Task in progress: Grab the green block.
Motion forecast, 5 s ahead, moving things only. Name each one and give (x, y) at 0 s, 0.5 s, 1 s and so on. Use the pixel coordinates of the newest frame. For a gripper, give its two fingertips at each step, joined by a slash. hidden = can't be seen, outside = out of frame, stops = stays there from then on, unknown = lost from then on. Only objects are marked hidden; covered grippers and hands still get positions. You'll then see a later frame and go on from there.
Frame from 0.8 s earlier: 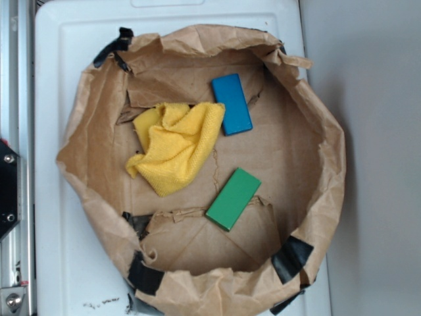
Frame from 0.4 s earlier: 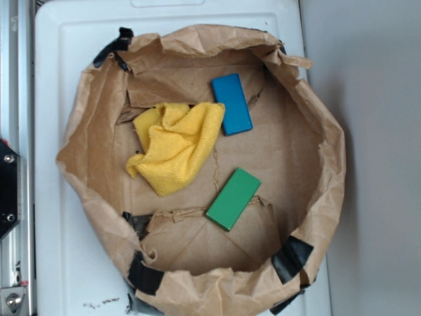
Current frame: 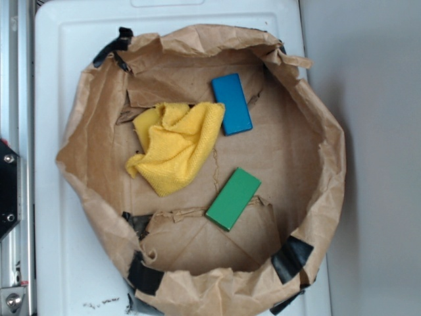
green block: (234, 199) (234, 199) (234, 199) (234, 199) (234, 199) (234, 199) (234, 199) (234, 199) (238, 201) (236, 196) (218, 197)
black robot gripper: outside outside outside (122, 165)/(122, 221) (207, 146)/(207, 202) (254, 125)/(254, 178) (254, 118)/(253, 167) (233, 128)/(232, 178) (218, 154)/(218, 202) (222, 172)/(219, 215) (207, 174)/(204, 219)

